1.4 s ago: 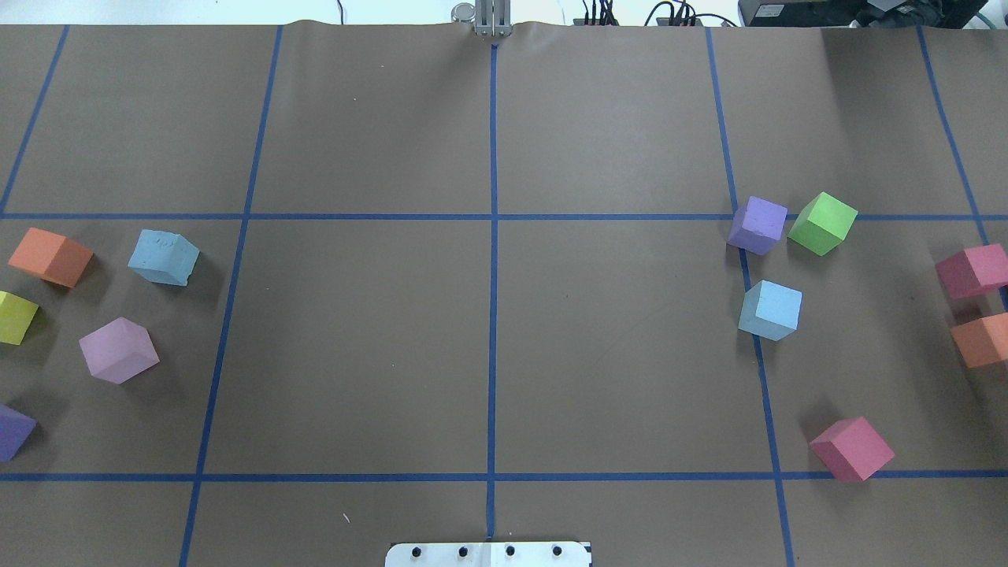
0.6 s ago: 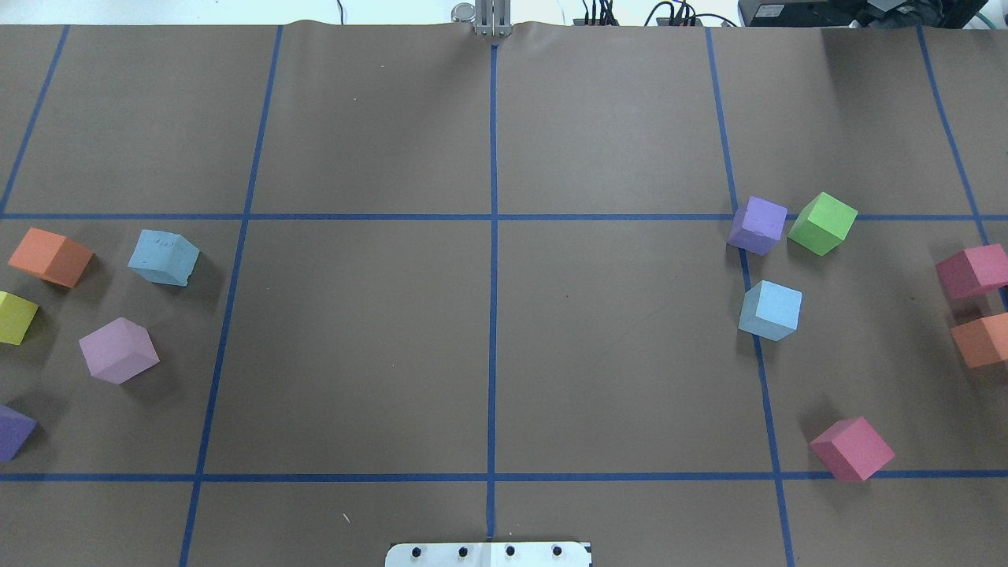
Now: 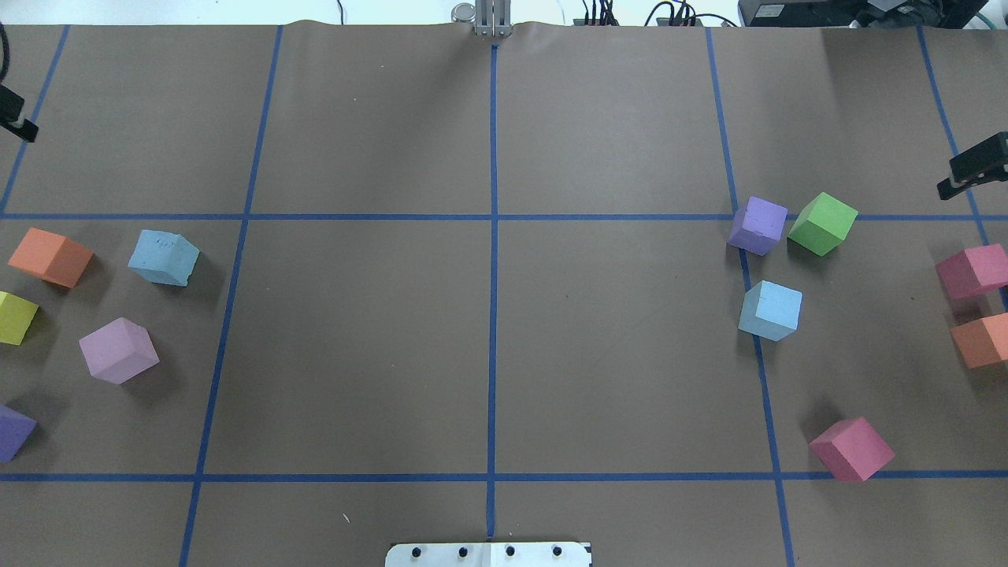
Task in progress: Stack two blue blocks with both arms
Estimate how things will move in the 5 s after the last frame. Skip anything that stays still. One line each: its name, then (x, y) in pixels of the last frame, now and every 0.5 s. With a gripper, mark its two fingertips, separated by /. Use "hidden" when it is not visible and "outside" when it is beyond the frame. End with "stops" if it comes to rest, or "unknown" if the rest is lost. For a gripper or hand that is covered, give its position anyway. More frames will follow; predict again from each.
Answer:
robot's left gripper: outside/(28, 135) (50, 162)/(115, 164) (84, 174)/(146, 174) (98, 183)/(158, 182) (99, 190)/(159, 188) (100, 198)/(160, 197) (113, 220)/(172, 220) (119, 230)/(177, 230) (120, 230)/(177, 231) (116, 233)/(174, 234) (120, 242)/(177, 243)
robot's right gripper: (946, 192)/outside (841, 242)/(905, 249) (769, 267)/(831, 279) (756, 275)/(818, 286) (745, 281)/(806, 290) (742, 284)/(802, 292) (741, 284)/(800, 292) (746, 286)/(805, 294) (749, 291)/(808, 299) (739, 298)/(796, 305) (731, 299)/(785, 306)

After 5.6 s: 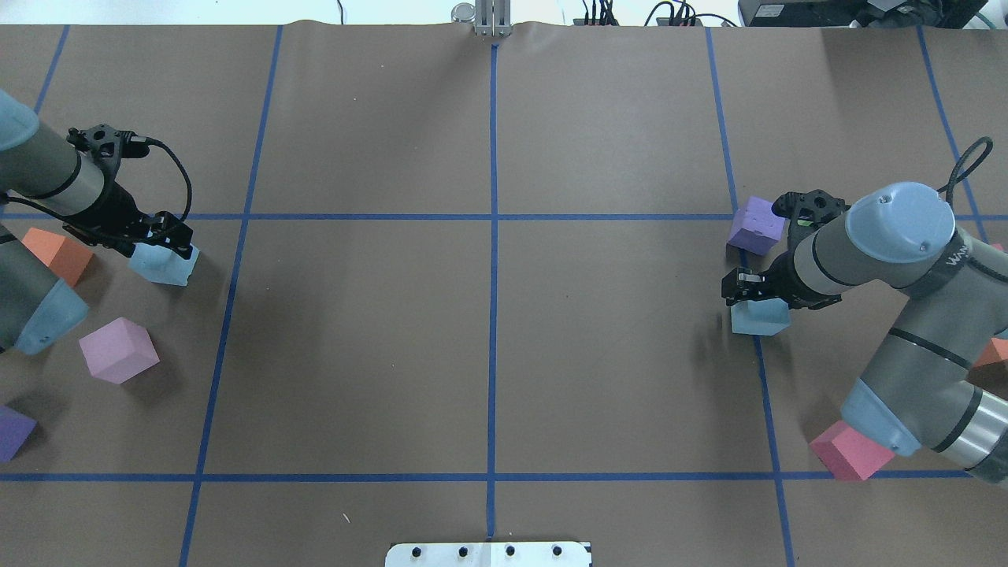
light blue block: (164, 257) (164, 257) (168, 257) (173, 257) (182, 244) (197, 228) (218, 211) (238, 202) (257, 192) (270, 188) (285, 185)
light blue block: (761, 309) (755, 309) (752, 309) (749, 309) (686, 291) (611, 275) (550, 267) (527, 261) (504, 254) (496, 253) (494, 255)
robot's left gripper: (134, 251)/(187, 253) (138, 252)/(189, 255) (142, 254)/(190, 256) (157, 254)/(186, 256) (165, 246)/(194, 247) (181, 225)/(212, 225) (204, 208)/(236, 205) (222, 198)/(255, 193) (244, 189)/(276, 182) (252, 188)/(284, 179) (271, 186)/(303, 176)
robot's right gripper: (730, 300)/(777, 306) (733, 302)/(768, 306) (734, 302)/(767, 306) (730, 302)/(763, 305) (674, 277)/(709, 281) (589, 269)/(625, 271) (523, 258)/(558, 258) (502, 255)/(536, 254) (483, 247)/(516, 246) (480, 251)/(513, 251) (474, 247)/(514, 249)

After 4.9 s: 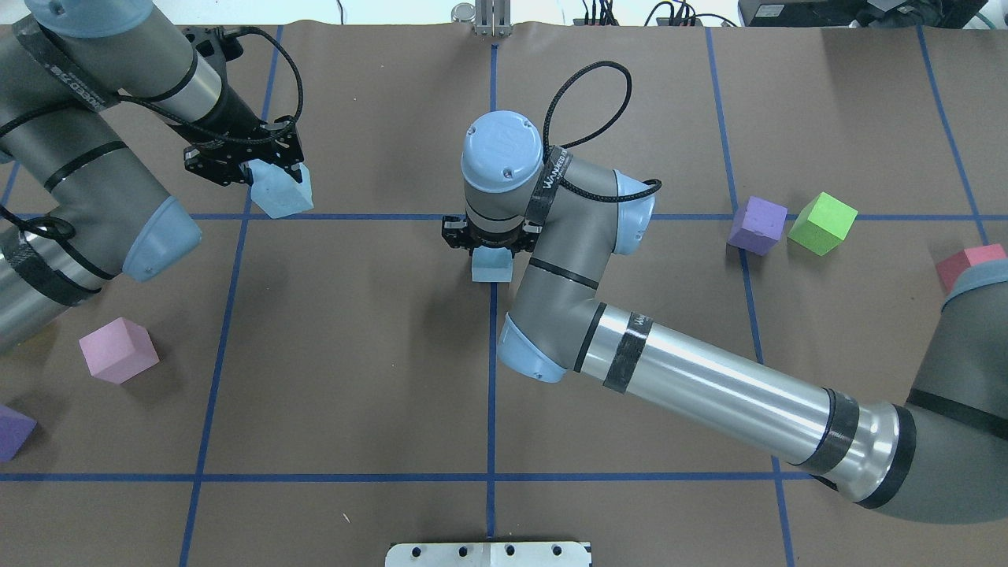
light blue block: (280, 187) (300, 181) (337, 183) (420, 187) (466, 199) (484, 216) (484, 222) stops
robot's left gripper: (265, 187)/(297, 177) (282, 180)/(315, 169) (348, 183)/(381, 174) (417, 181)/(451, 178) (456, 208)/(489, 208) (471, 215)/(504, 218) (468, 218)/(501, 221) (467, 222)/(508, 226) (465, 217)/(514, 221) (442, 175)/(503, 183) (348, 117)/(411, 126)
robot's right gripper: (477, 251)/(510, 252) (470, 223)/(527, 227) (515, 185)/(574, 190) (571, 165)/(628, 169) (603, 158)/(660, 160) (609, 156)/(666, 157) (608, 156)/(665, 157) (607, 156)/(664, 157) (607, 156)/(664, 157) (617, 134)/(676, 138) (708, 93)/(767, 101)

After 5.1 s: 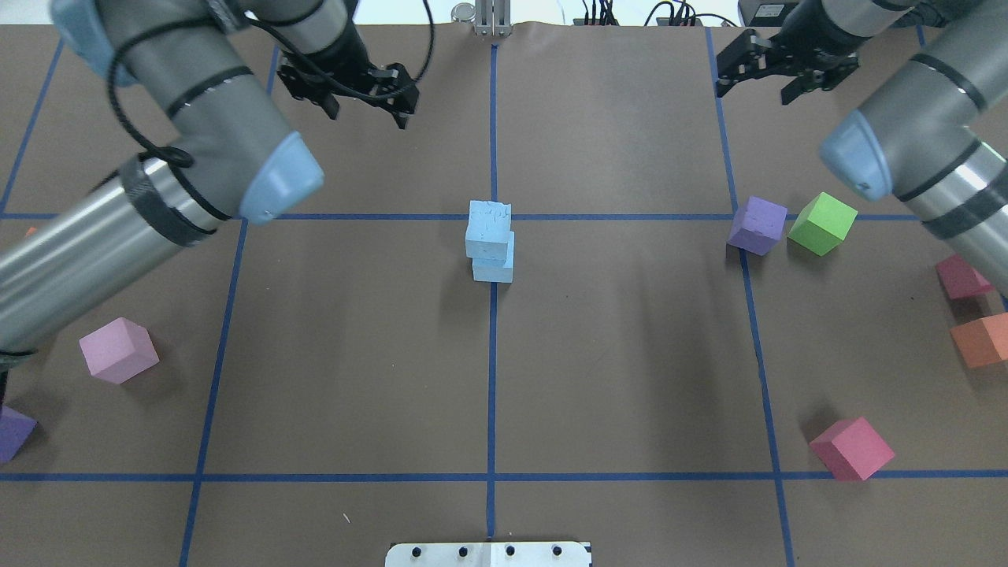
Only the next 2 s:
robot's left gripper: (299, 97)/(363, 109) (71, 27)/(140, 48) outside outside outside
robot's right gripper: (749, 92)/(809, 96) (902, 110)/(965, 106) outside outside outside

